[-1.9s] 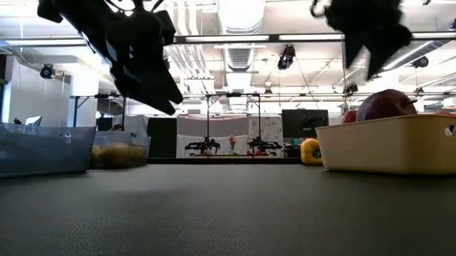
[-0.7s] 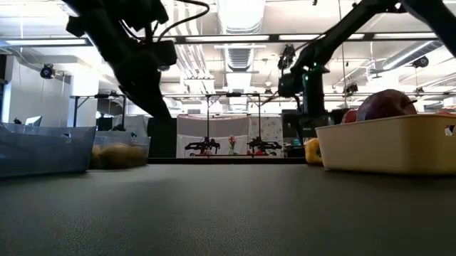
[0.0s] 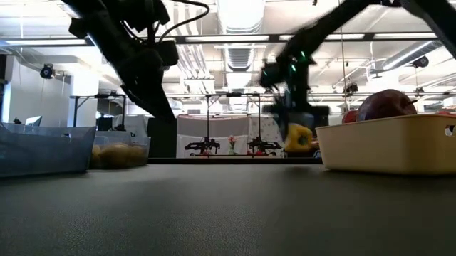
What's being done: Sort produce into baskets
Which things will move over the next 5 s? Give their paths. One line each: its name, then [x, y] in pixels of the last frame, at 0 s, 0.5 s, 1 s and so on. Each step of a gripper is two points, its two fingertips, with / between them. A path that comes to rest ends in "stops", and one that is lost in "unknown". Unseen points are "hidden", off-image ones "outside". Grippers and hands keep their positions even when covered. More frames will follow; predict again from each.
yellow bell pepper: [299, 139] [255, 134] [216, 150] [215, 150] [216, 150] [160, 131] [89, 108] [18, 85] [13, 103] [9, 122] [6, 138]
left gripper: [170, 124]/[175, 119] [156, 122]/[162, 118] [149, 117]/[159, 118] [185, 125]/[187, 120] [222, 161]/[216, 152] [164, 150]/[169, 140] [82, 129]/[101, 118] [0, 107]/[34, 96] [0, 124]/[26, 114] [0, 141]/[18, 132] [0, 153]/[13, 146]
right gripper: [311, 142]/[284, 142] [257, 142]/[256, 136] [220, 148]/[223, 142] [240, 97]/[237, 92] outside outside outside outside outside outside outside

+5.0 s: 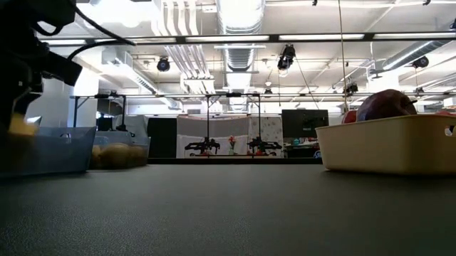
yellow bell pepper: [6, 138] [1, 149] stops
yellow bell pepper: hidden hidden hidden [333, 75] [269, 120] [250, 149] [232, 151] [196, 139] [156, 124] [92, 107] [60, 122]
left gripper: [0, 153]/[13, 146] [20, 80]/[36, 90] [88, 55]/[94, 49] [136, 30]/[136, 43] [149, 44]/[151, 79] [171, 75]/[174, 102] [209, 116]/[212, 109] [190, 126]/[190, 114] [157, 127]/[153, 118] [99, 121]/[90, 115] [76, 133]/[52, 124]
right gripper: outside outside outside [340, 82]/[330, 82] [265, 131]/[277, 125] [261, 134]/[273, 127] [289, 69]/[288, 64] [296, 53]/[293, 49] [298, 49]/[295, 46] [281, 48]/[279, 45] [271, 48]/[269, 46]

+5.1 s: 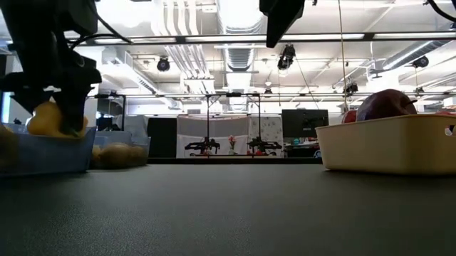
yellow bell pepper: [57, 127] [48, 140] [45, 144] [40, 148] stops
left gripper: [76, 137]/[47, 127] [66, 155]/[43, 141] [61, 158]/[44, 146] [59, 159]/[42, 148] [80, 119]/[63, 116] [113, 66]/[96, 74] outside outside [151, 0]/[147, 26] [87, 21]/[117, 48] [82, 38]/[116, 61]
right gripper: [271, 48]/[269, 46] [277, 21]/[274, 19] [281, 8]/[277, 6] outside outside [289, 1]/[289, 12] [256, 3]/[262, 25] [341, 0]/[333, 12] [378, 0]/[374, 0] [368, 16]/[359, 33] [363, 36]/[356, 51]

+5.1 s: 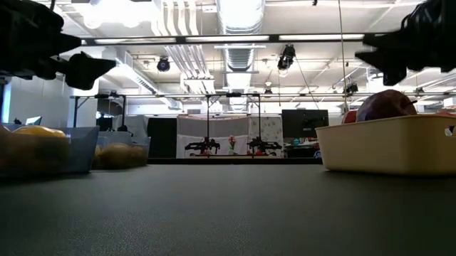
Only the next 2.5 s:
left gripper: [81, 42]/[116, 64] [84, 53]/[118, 73] [85, 54]/[119, 75] stops
right gripper: [362, 41]/[355, 55] [360, 59]/[352, 71] [360, 63]/[352, 74] stops

